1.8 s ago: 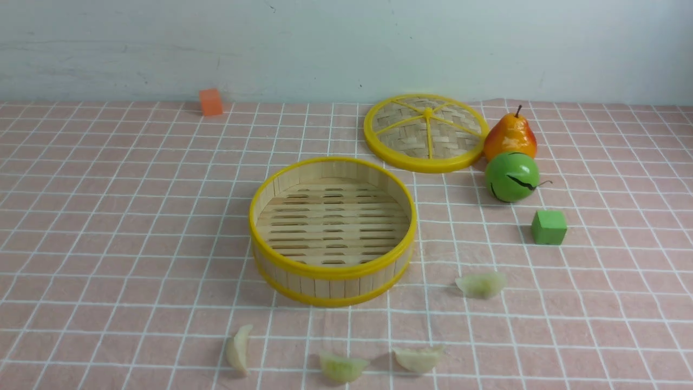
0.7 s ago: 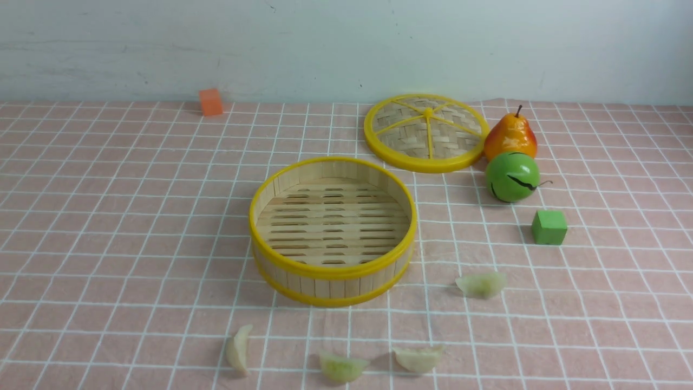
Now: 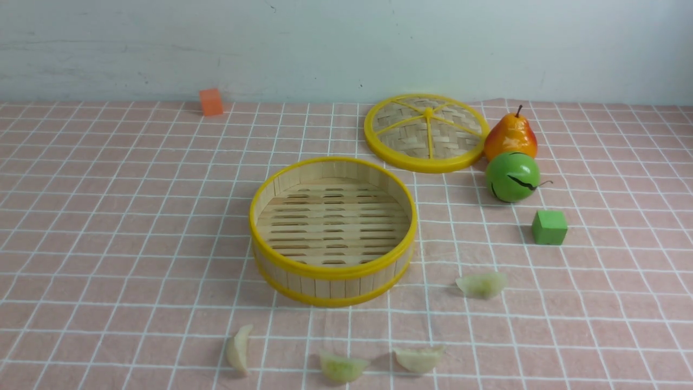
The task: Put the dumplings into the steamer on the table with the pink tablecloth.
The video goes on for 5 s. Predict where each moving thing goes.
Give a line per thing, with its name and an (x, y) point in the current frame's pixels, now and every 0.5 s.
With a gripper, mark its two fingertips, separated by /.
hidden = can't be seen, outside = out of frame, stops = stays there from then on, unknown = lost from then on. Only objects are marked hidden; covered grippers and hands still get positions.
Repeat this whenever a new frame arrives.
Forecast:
white dumpling: (239, 349) (239, 349) (239, 349) (239, 349) (239, 349) (239, 349) (239, 349) (237, 351) (247, 306) (302, 230) (339, 204)
robot's left gripper: outside outside outside outside outside/(67, 382) (54, 358)/(54, 357) (157, 320)/(157, 320) (234, 323)/(271, 330) (249, 329)/(263, 332) (331, 156)/(346, 158) (357, 206)/(374, 209)
robot's right gripper: outside outside outside outside outside outside (641, 375)/(641, 374) (600, 389)/(601, 389) (598, 384)/(599, 382) (594, 370)/(595, 368) (598, 386)/(600, 384)

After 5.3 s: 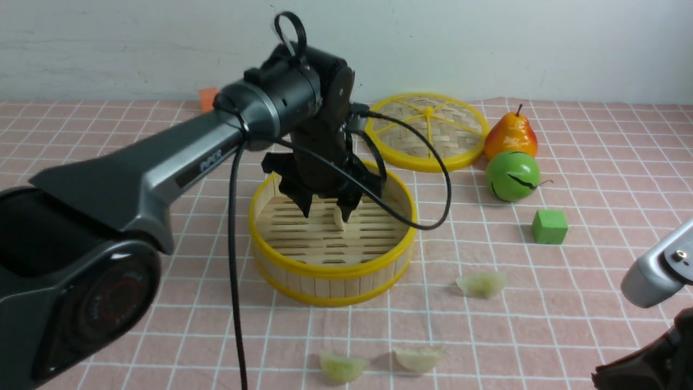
pale green dumpling: (342, 368) (342, 368) hidden hidden hidden (293, 204) (299, 220) stops
robot's left gripper: (336, 195)/(371, 201) (318, 233)/(351, 258) (366, 324)/(381, 368) (361, 351)/(368, 373) (353, 201)/(368, 211) (319, 191)/(335, 195) (309, 187)/(339, 192) outside (100, 227)/(100, 227) (42, 335)/(42, 335) (48, 321)/(48, 321)
robot's right gripper: (598, 387)/(601, 384) (595, 380)/(599, 376) (591, 372)/(596, 367) (591, 373)/(597, 367) (586, 365)/(594, 359) (580, 379)/(587, 373) (571, 356)/(577, 348) (462, 331)/(472, 286) (422, 372)/(426, 324) (415, 378)/(415, 354) (325, 222)/(336, 203)

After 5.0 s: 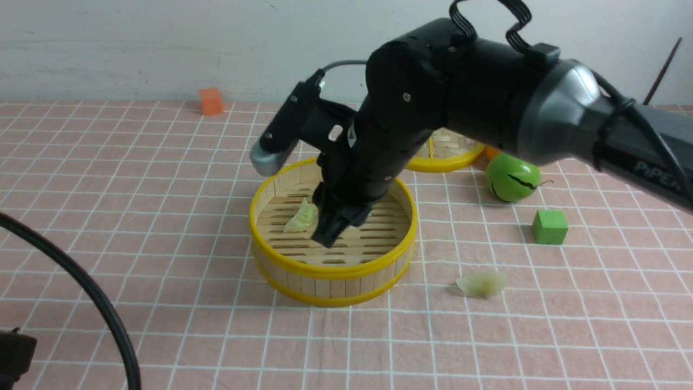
pale green dumpling: (481, 285) (481, 285) (481, 285) (481, 285) (483, 287) (459, 266) (401, 234) (368, 235) (365, 229) stops
robot's left gripper: (48, 321)/(48, 321) (49, 319)/(49, 319) (59, 287)/(59, 287) (58, 292)/(58, 292) stops
robot's right gripper: (325, 222)/(336, 203) (304, 249)/(316, 233) (337, 213)/(365, 177) (477, 272)/(490, 241) (465, 298)/(475, 271) (466, 291)/(474, 275) (360, 214)/(372, 200) (355, 234)/(376, 216) (406, 139)/(425, 125) (523, 164)/(523, 164) (571, 247)/(571, 247)

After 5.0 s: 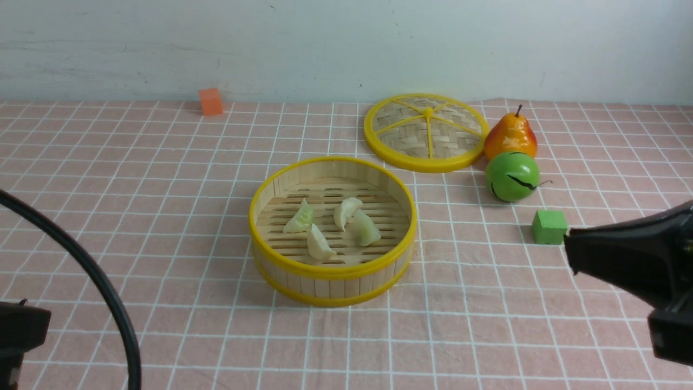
robot's left gripper: (53, 292)/(63, 294) (53, 292)/(63, 294) (52, 292)/(64, 294) (52, 292)/(64, 294) (51, 291)/(65, 294) (39, 285)/(54, 289) (28, 269)/(34, 270) outside outside outside outside
robot's right gripper: (567, 248)/(567, 248) (647, 285)/(647, 285) outside outside outside outside stops

